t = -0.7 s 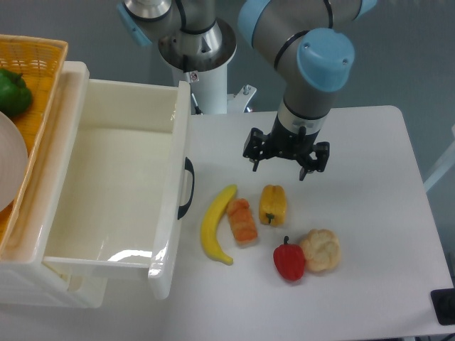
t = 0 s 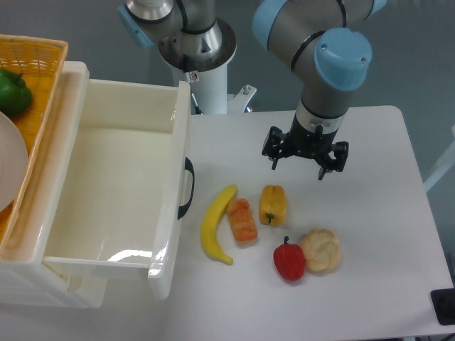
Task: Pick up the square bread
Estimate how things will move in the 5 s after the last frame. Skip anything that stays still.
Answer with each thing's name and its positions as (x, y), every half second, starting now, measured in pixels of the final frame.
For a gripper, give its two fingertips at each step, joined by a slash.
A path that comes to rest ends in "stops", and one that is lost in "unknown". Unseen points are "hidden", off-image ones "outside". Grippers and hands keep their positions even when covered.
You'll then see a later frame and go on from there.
gripper: (319, 176)/(277, 166) (312, 179)/(271, 170) (302, 193)/(263, 191) (290, 209)/(252, 205) (274, 226)/(237, 223) (263, 229)/(226, 225) (259, 230)/(223, 226) (263, 231)/(227, 228) (259, 231)/(228, 228) (243, 230)/(243, 230) (253, 233)/(253, 233)

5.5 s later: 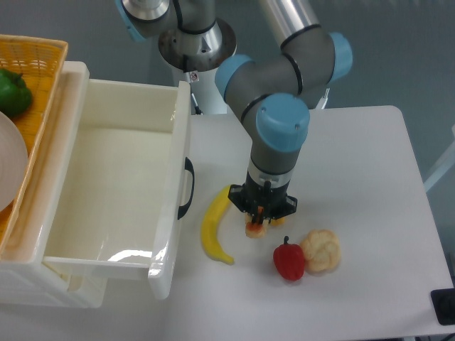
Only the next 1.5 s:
orange-brown square bread: (257, 215) (272, 193) (285, 175) (292, 164)
gripper: (257, 222)/(257, 222) (272, 205)/(272, 205) (285, 180)/(285, 180) (294, 167)/(294, 167)

